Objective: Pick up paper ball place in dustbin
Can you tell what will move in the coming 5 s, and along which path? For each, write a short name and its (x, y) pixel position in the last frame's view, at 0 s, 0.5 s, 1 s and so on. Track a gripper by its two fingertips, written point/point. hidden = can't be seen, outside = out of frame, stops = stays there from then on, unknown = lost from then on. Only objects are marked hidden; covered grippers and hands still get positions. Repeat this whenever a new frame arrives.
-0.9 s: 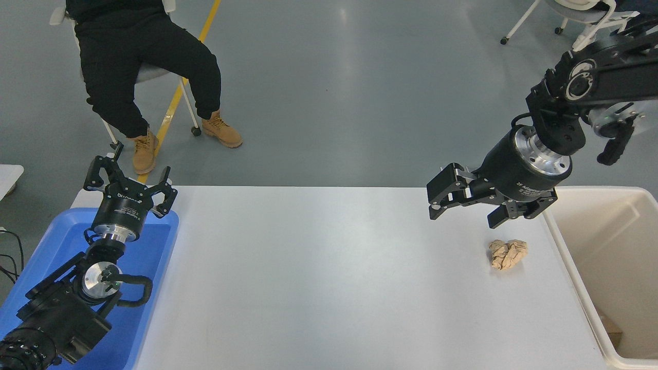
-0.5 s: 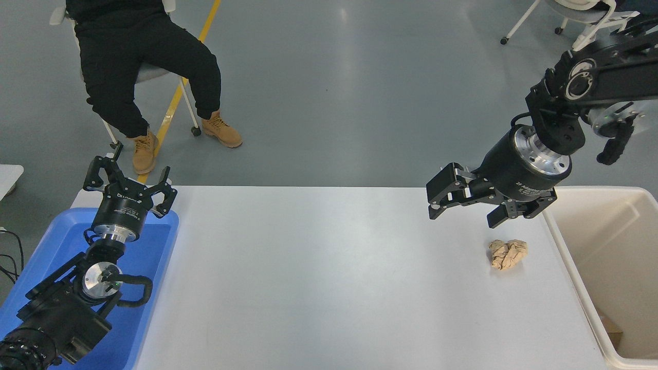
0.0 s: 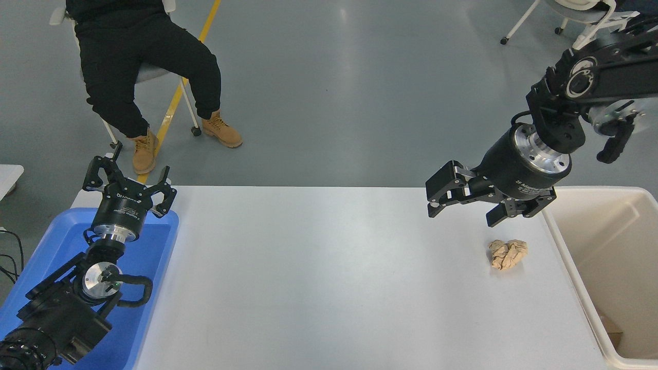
crumpled brown paper ball: (508, 254) (508, 254) (508, 254) (508, 254) (508, 254) (508, 254) (508, 254) (508, 254) (511, 259) (514, 235) (517, 196)
robot's right gripper: (433, 210)/(487, 219) (435, 207)/(487, 218) (442, 195)/(491, 210) (475, 194)/(519, 212) (512, 217)/(553, 236) (508, 225)/(544, 248) (512, 230)/(545, 254) (507, 236)/(536, 256) (516, 252)/(517, 253) (517, 231)/(518, 232) (519, 181)/(521, 182)

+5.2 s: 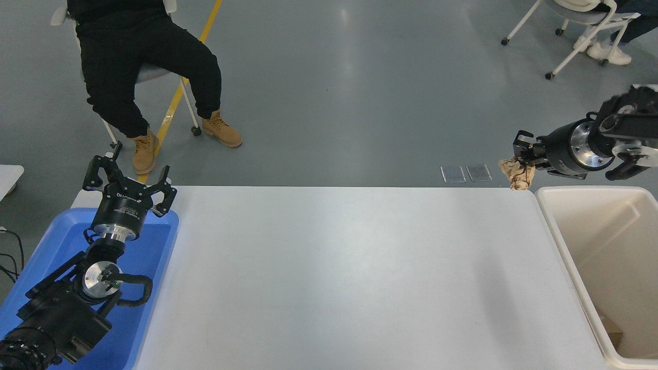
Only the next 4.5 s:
crumpled brown paper ball: (517, 173) (544, 131) (581, 129) (633, 163) hidden (633, 273) hidden hidden hidden hidden
robot's right gripper: (522, 157)/(524, 158) (546, 118)/(548, 119) (586, 111)/(587, 112) (650, 154)/(651, 155) (652, 223)/(654, 225) (642, 247)/outside (628, 253)/(652, 293) (585, 188)/(609, 224) (492, 130)/(523, 157) (480, 186)/(527, 203)

